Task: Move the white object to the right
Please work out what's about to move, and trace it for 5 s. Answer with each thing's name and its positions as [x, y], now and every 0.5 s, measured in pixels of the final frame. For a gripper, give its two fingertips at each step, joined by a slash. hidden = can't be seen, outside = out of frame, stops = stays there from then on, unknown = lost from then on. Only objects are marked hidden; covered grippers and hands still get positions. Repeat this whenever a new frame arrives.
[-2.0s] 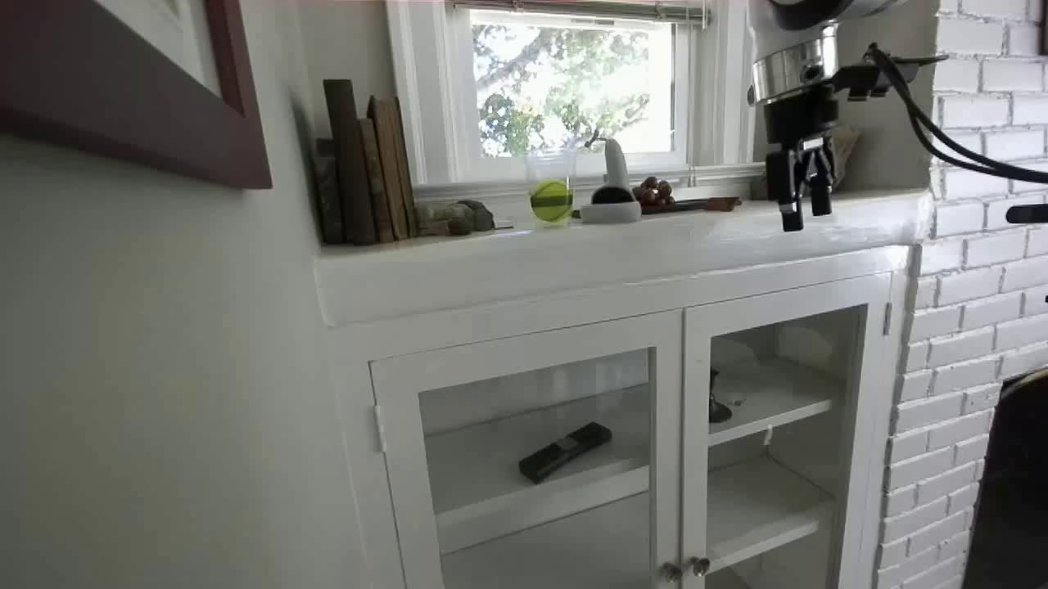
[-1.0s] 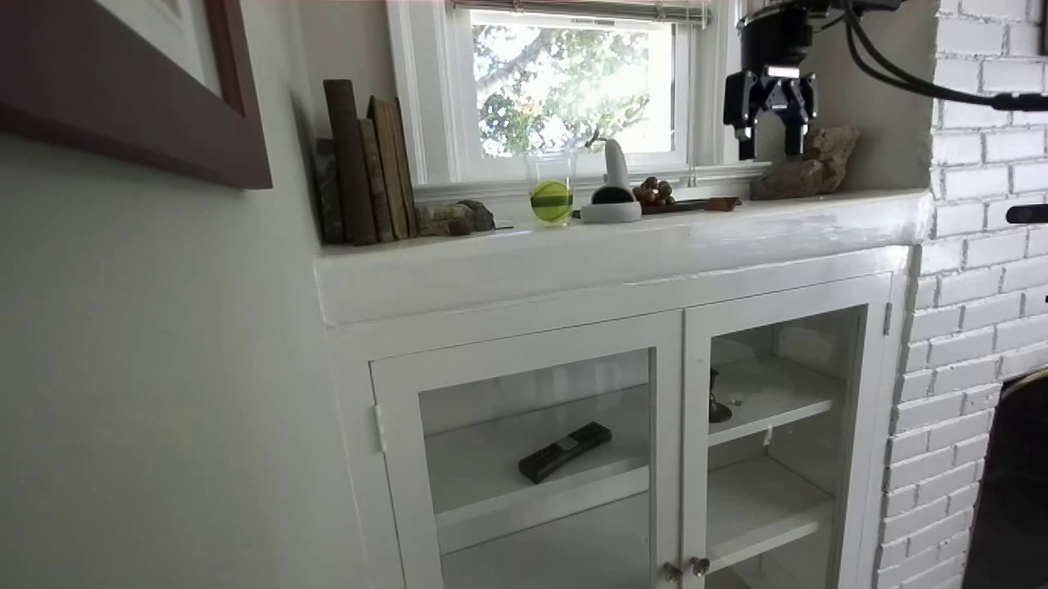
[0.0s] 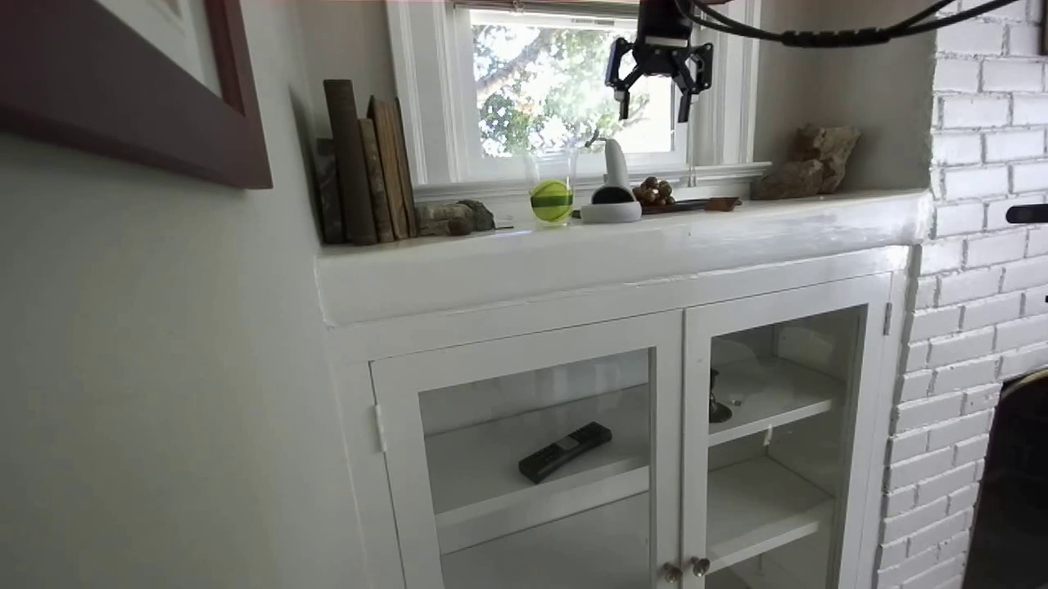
white VR controller: [611, 187] [611, 187] [611, 187] [611, 187] [611, 187] [611, 187] [611, 187] [611, 185] [611, 185] [651, 160] [697, 130]
gripper: [681, 122]/[626, 121] [662, 127]/[608, 125] [661, 129]/[607, 128] [658, 136]/[603, 136] [653, 139]/[597, 140] [649, 145]/[594, 147] [642, 152]/[596, 153] [627, 155]/[607, 156] [627, 155]/[608, 155] [639, 145]/[619, 146] [682, 108]/[661, 111]

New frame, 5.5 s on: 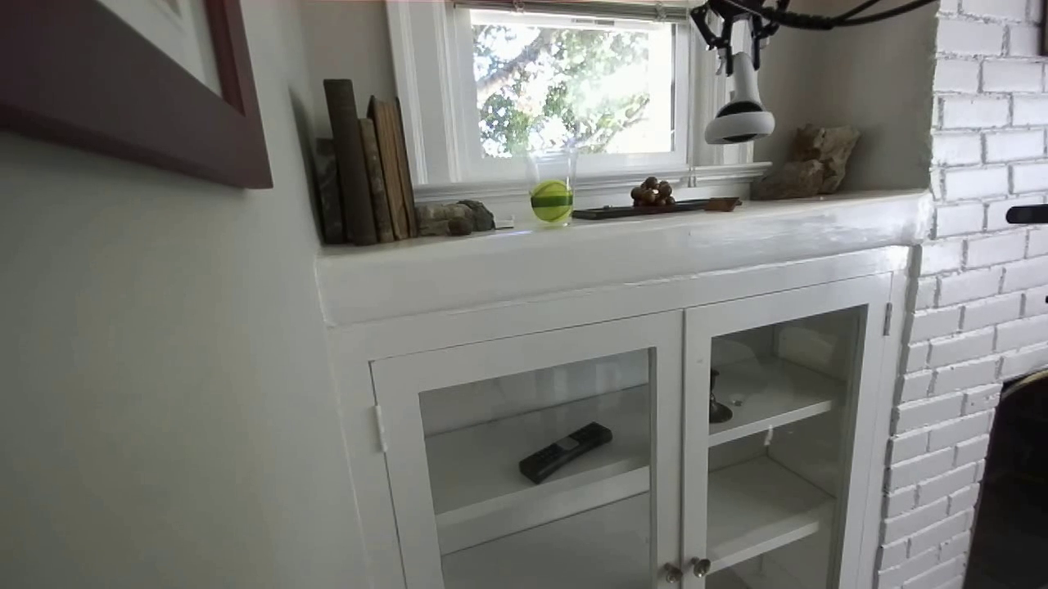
white VR controller: [740, 103] [797, 100] [809, 115] [818, 131] [811, 139] [809, 140] [802, 147] [798, 157] [794, 167] stops
gripper: [756, 70]/[734, 75] [816, 65]/[793, 71] [839, 80]/[816, 86] [838, 102]/[817, 106] [832, 113]/[812, 115] [831, 113]/[811, 116] [820, 119]/[800, 122] [813, 130]/[794, 133] [812, 141]/[793, 143] [813, 145]/[789, 149] [835, 130]/[782, 140]

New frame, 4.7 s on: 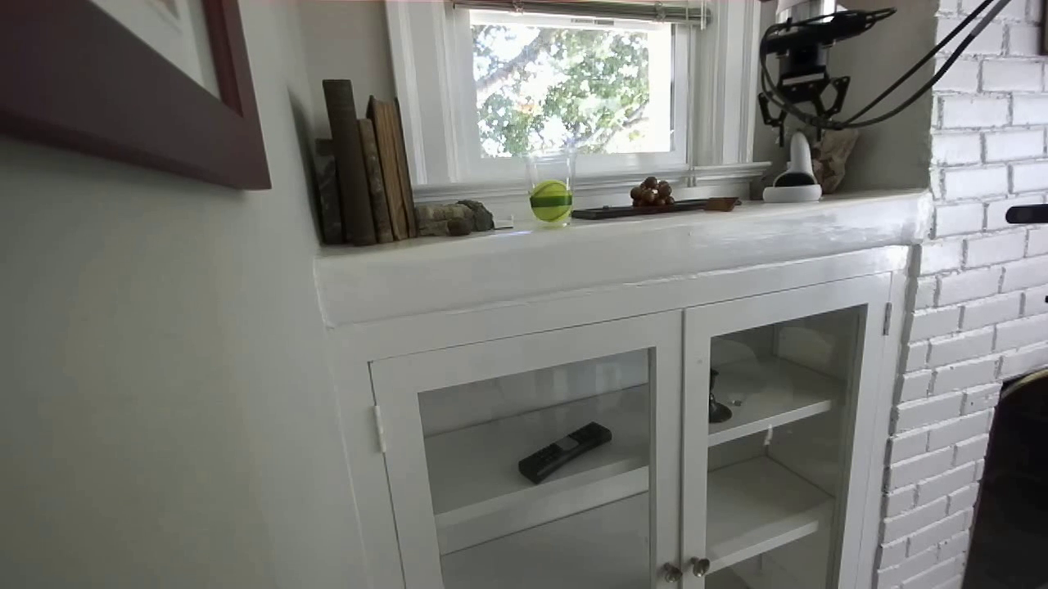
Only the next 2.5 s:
gripper: [819, 142]/[784, 148] [847, 118]/[790, 132] [854, 79]/[795, 100] [844, 55]/[782, 78] [840, 35]/[779, 57] [841, 32]/[781, 54]

